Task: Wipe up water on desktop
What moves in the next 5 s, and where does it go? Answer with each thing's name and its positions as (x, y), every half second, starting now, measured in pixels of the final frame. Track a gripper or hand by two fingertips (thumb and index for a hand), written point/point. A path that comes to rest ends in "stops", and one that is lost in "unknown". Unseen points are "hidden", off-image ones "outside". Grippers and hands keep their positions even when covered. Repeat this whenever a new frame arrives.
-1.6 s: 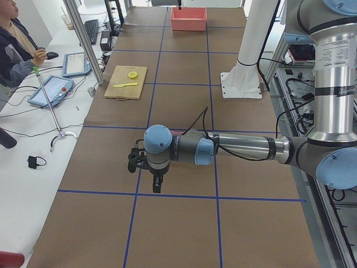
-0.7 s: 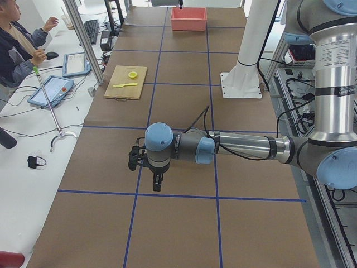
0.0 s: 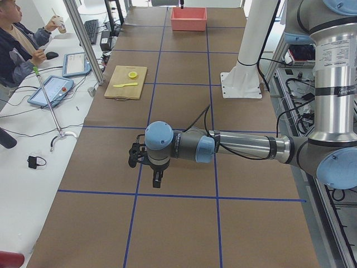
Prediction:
plastic drink cup with straw: (61, 25) (54, 28) (46, 32) (42, 33) (42, 33) (42, 33) (42, 33) (46, 31) (56, 26) (65, 22) (70, 19)
human hand on the right: (60, 24)/(62, 18) (53, 28)/(54, 22) (45, 32)/(47, 26) (41, 35)/(42, 28) (40, 35)/(42, 28) (40, 35)/(43, 28) (41, 35)/(43, 28) (45, 32)/(47, 26) (55, 28)/(55, 21) (64, 23)/(64, 16) (65, 21)/(65, 16)
robot's left gripper: (158, 182)/(161, 162) (158, 178)/(162, 158) (157, 176)/(161, 156) (157, 155)/(161, 138) (162, 144)/(165, 128) (166, 143)/(168, 128) (169, 142)/(170, 129) (170, 141)/(170, 132) (170, 142)/(170, 133) (170, 142)/(170, 133) (170, 139)/(170, 137)

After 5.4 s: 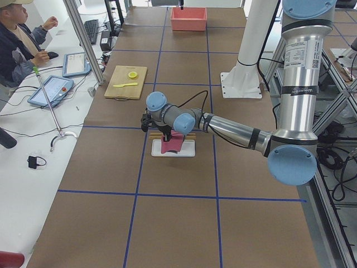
pink cloth: (172, 142) (168, 124) (165, 105) (167, 85) (170, 66) (169, 61) (168, 56) (168, 52) (170, 51) (173, 51) (175, 50)
human hand on the right: (56, 23)/(57, 20) (49, 38)/(50, 38) (44, 49)/(46, 51) (44, 49)/(47, 50) (45, 49)/(49, 50) (47, 49)/(50, 51) stops
robot's left gripper: (170, 137)/(170, 136) (169, 124)/(169, 123) (162, 98)/(162, 98) (166, 73)/(166, 73) (167, 55)/(166, 54) (165, 45)/(165, 45) (165, 45)/(165, 45) (166, 46)/(166, 45) (168, 46)/(168, 46) (170, 44)/(170, 44) (173, 44)/(173, 44)
robot's right gripper: (182, 10)/(181, 6) (182, 10)/(180, 6) (181, 9)/(179, 5) (181, 10)/(177, 7) (181, 17)/(175, 16) (181, 31)/(173, 29) (183, 44)/(174, 42) (185, 47)/(177, 44) stops

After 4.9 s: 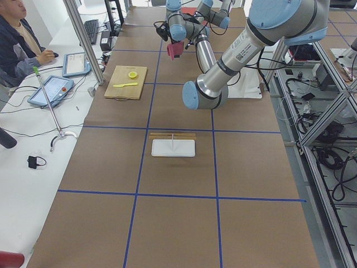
pink cloth: (175, 50) (176, 51) (177, 51) (177, 50) (178, 49) (180, 42) (182, 35) (185, 39) (188, 47) (192, 55) (195, 62)
robot's left gripper: (173, 44)/(173, 43) (175, 45)/(174, 45) (175, 44)/(175, 44) (176, 44)/(175, 43) (176, 43)/(175, 42) (173, 45)/(167, 38) (167, 62)/(160, 50) (165, 77)/(160, 65) (156, 89)/(153, 75) (153, 100)/(151, 85) (152, 118)/(153, 102)
robot's right gripper: (184, 49)/(176, 44) (183, 48)/(175, 44) (183, 49)/(176, 44) (180, 48)/(178, 46) (180, 46)/(179, 46) (181, 42)/(181, 42) (181, 35)/(181, 34) (184, 40)/(183, 39) (188, 45)/(188, 44) (193, 59)/(193, 58) (197, 63)/(197, 63)

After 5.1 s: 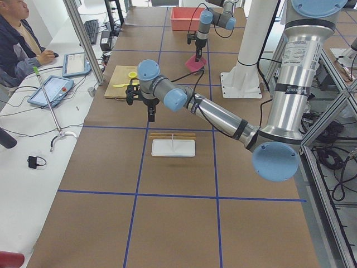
pink cloth: (196, 64) (194, 56) (191, 49) (195, 58) (198, 64) (194, 51) (191, 38) (189, 22) (188, 7) (191, 5) (191, 14)
robot's left gripper: (152, 120)/(153, 104) (151, 127)/(152, 111) (142, 145)/(144, 129) (137, 168)/(143, 152) (138, 172)/(144, 155) (138, 172)/(143, 154) (137, 170)/(142, 153) stops
robot's right gripper: (196, 62)/(196, 61) (191, 47)/(191, 47) (191, 44)/(191, 43) (196, 61)/(196, 60) (198, 66)/(198, 66) (192, 51)/(192, 51) (190, 36)/(190, 35) (186, 19)/(186, 18) (189, 2)/(189, 2) stops

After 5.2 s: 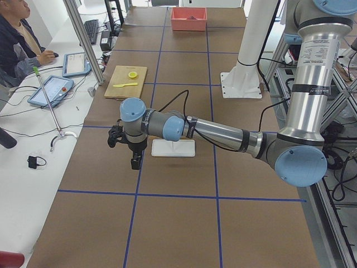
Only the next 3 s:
human hand on the left: (51, 51)/(55, 55) (51, 51)/(55, 55) (51, 51)/(55, 55) (51, 51)/(55, 55) (50, 51)/(54, 55) (46, 56)/(50, 58) (40, 66)/(44, 65)
robot's left gripper: (138, 168)/(142, 150) (139, 177)/(144, 159) (156, 195)/(161, 175) (163, 197)/(165, 176) (167, 200)/(170, 179) (171, 201)/(174, 179) (170, 198)/(174, 177)

